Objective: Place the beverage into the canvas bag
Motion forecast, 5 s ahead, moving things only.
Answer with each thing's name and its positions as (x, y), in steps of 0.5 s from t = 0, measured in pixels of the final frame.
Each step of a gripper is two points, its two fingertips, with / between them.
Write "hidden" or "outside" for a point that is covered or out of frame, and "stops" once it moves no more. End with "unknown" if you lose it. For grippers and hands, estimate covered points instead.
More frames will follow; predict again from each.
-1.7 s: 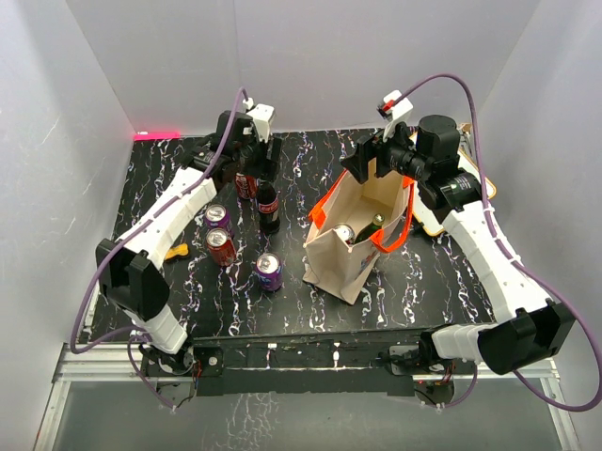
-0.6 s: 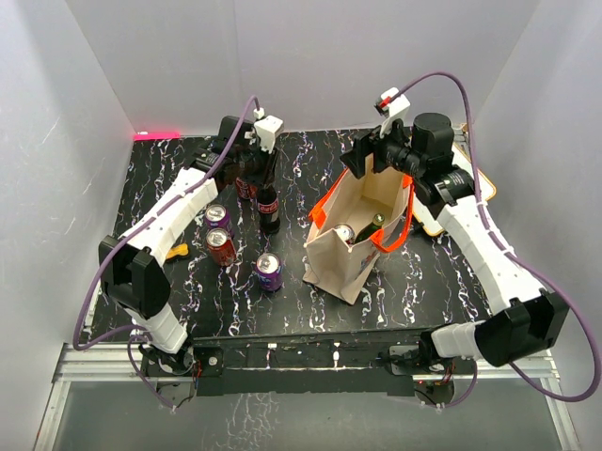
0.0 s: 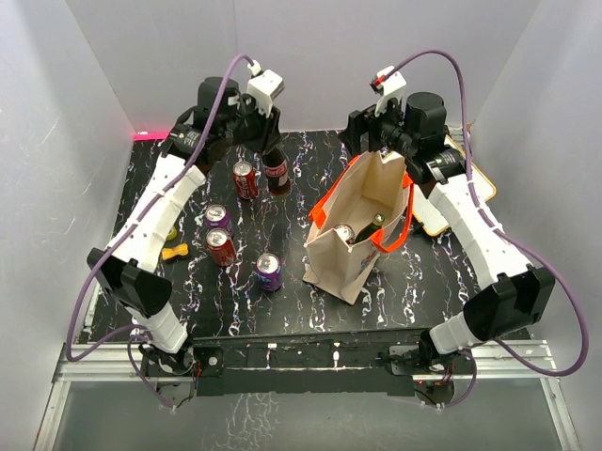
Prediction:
glass cola bottle: (275, 167) (298, 152) (321, 137) (354, 149) (376, 165) (370, 176) (364, 187) (363, 195) (360, 201) (358, 206) (354, 211)
robot's left gripper: (274, 133)/(282, 138) (314, 116)/(321, 123) (338, 89)/(346, 98) (389, 97)/(396, 108) (410, 122)/(417, 132) (395, 134)/(402, 142) (380, 144)/(386, 151) (383, 154)/(388, 161) (376, 159)/(381, 165) (375, 169)/(379, 175) (368, 183)/(370, 189)
robot's right gripper: (340, 133)/(368, 118) (350, 126)/(382, 114) (371, 119)/(406, 110) (406, 121)/(440, 121) (428, 128)/(462, 133) (413, 143)/(444, 144) (401, 158)/(426, 141) (396, 155)/(413, 133) (392, 169)/(403, 145) (379, 165)/(386, 150) (383, 156)/(385, 152)

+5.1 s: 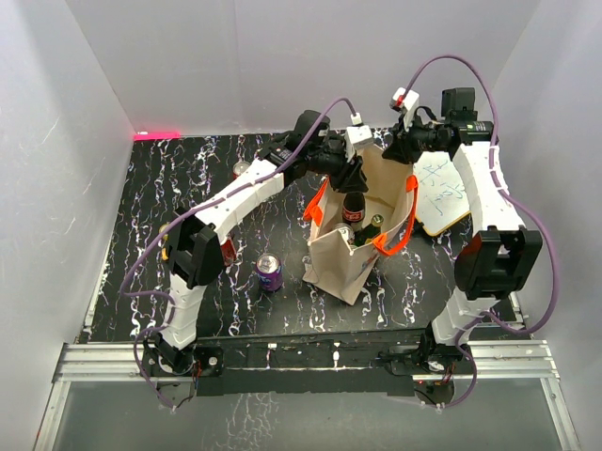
robot's left gripper: (367, 182)/(369, 189) (364, 193)/(364, 201) (362, 198)/(361, 206) (365, 199)/(363, 207) (369, 194)/(368, 202) (371, 187)/(371, 201) (373, 176)/(374, 204) (342, 136)/(353, 170) (248, 138)/(278, 154) (230, 159)/(259, 165) (233, 173)/(260, 179)

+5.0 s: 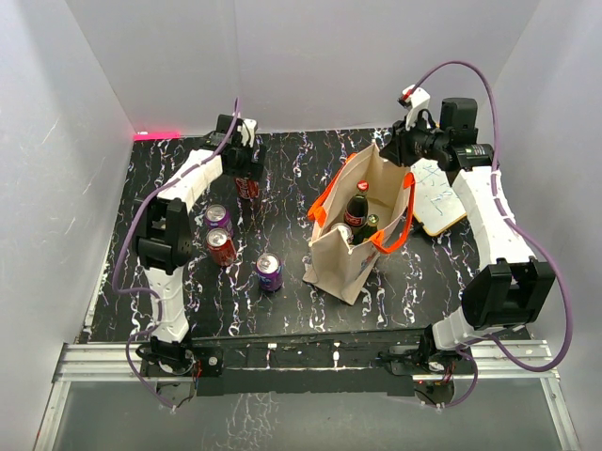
red cola can: (245, 180) (254, 174) (273, 161) (319, 137) (352, 139) (373, 153) (376, 164) (380, 173) (387, 176) (391, 180) (393, 184)
robot's left gripper: (233, 174)/(260, 179) (238, 175)/(257, 179) (258, 151)/(275, 157) (315, 120)/(329, 134) (341, 127)/(352, 144) (366, 138)/(374, 156) (370, 148)/(379, 166) (375, 160)/(384, 178) (380, 163)/(391, 181) (388, 166)/(398, 186) (391, 172)/(396, 194)
robot's right gripper: (381, 152)/(384, 149) (382, 154)/(386, 152) (382, 153)/(387, 150) (383, 164)/(399, 150) (387, 165)/(402, 150) (391, 159)/(403, 150) (397, 154)/(408, 148) (400, 153)/(411, 147) (400, 152)/(412, 148) (408, 148)/(422, 145) (409, 152)/(423, 149)

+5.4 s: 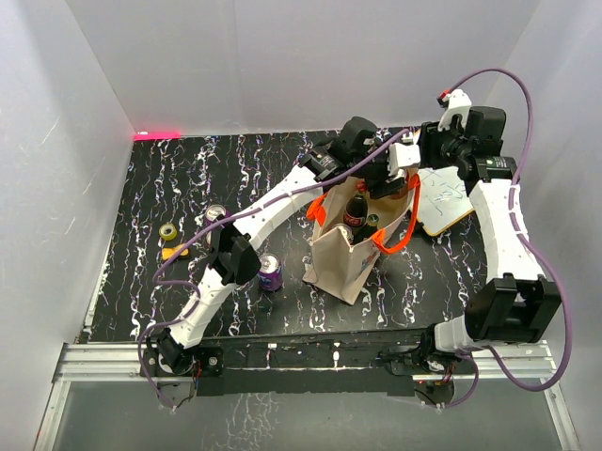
glass cola bottle: (356, 214) (356, 214) (356, 214) (356, 214) (356, 214) (353, 214) (349, 213) (340, 213) stops
canvas bag with orange handles: (360, 224) (359, 224) (358, 224) (358, 224) (358, 224) (357, 223) (353, 222) (347, 221) stops
robot's left gripper: (396, 168)/(400, 191) (390, 163)/(394, 186) (375, 117)/(387, 143) (288, 98)/(308, 117) (265, 116)/(285, 131) (261, 122)/(281, 136) (257, 128)/(278, 141) (245, 130)/(266, 142) (239, 131)/(261, 142) (248, 122)/(269, 132) (261, 126)/(282, 137)
robot's right gripper: (411, 153)/(426, 150) (406, 145)/(424, 140) (405, 126)/(423, 122) (384, 139)/(405, 129) (368, 151)/(383, 140) (361, 157)/(366, 153) (346, 153)/(348, 151) (311, 152)/(312, 150) (300, 153)/(313, 139) (330, 145)/(348, 121) (330, 188)/(344, 169)

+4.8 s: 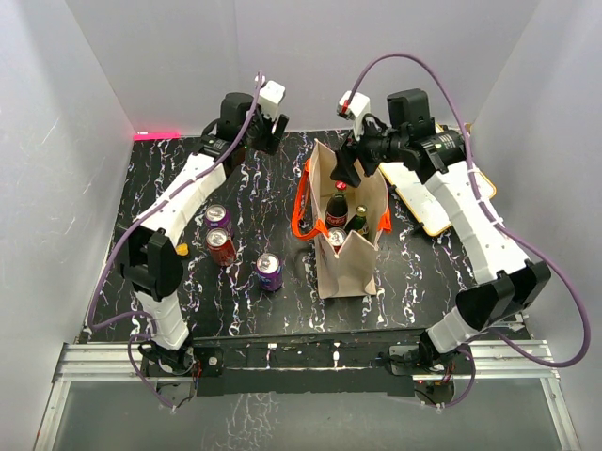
glass cola bottle: (337, 212) (337, 212) (337, 211) (340, 209) (348, 205) (352, 205) (352, 204) stops
red cola can: hidden hidden hidden (276, 141) (283, 127) (293, 115) (309, 121) (318, 130) (331, 150) (345, 182) (339, 192)
robot's left gripper: (257, 125)/(278, 136) (261, 128)/(282, 139) (262, 128)/(282, 139) (264, 127)/(284, 139) (269, 117)/(290, 129) (278, 100)/(300, 113) (302, 109)/(321, 123) (302, 107)/(320, 125) (315, 138)/(329, 156) (341, 167)/(352, 184) (337, 170)/(348, 189)
robot's right gripper: (331, 175)/(346, 154) (329, 192)/(343, 177) (333, 189)/(339, 183) (340, 181)/(348, 175) (349, 178)/(357, 173) (355, 182)/(363, 176) (349, 183)/(364, 172) (343, 180)/(365, 164) (374, 150)/(402, 138) (400, 152)/(431, 145) (404, 148)/(434, 141)

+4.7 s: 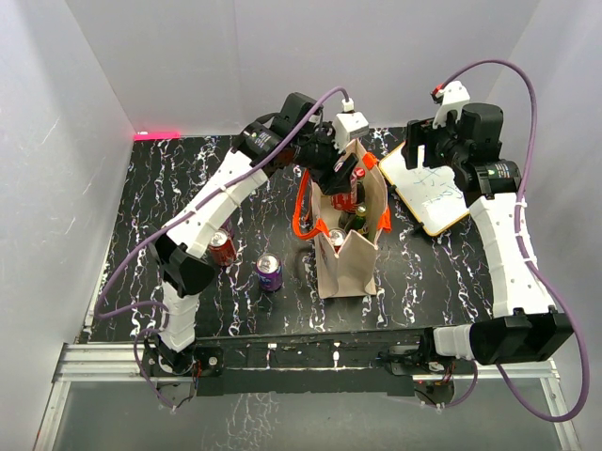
red cola can: (342, 190) (336, 194) (332, 209) (331, 217) (331, 220) (330, 223) hidden hidden hidden hidden (326, 230)
robot's left gripper: (339, 170)/(350, 188) (336, 175)/(347, 193) (336, 189)/(345, 207) (336, 198)/(343, 217) (337, 202)/(340, 221) (337, 207)/(339, 226) (337, 214)/(335, 233) (337, 217)/(334, 235) (338, 219)/(334, 237) (338, 218)/(334, 243) (337, 209)/(334, 237)
robot's right gripper: (404, 149)/(435, 142) (404, 148)/(434, 141) (402, 153)/(432, 147) (401, 154)/(430, 148) stops

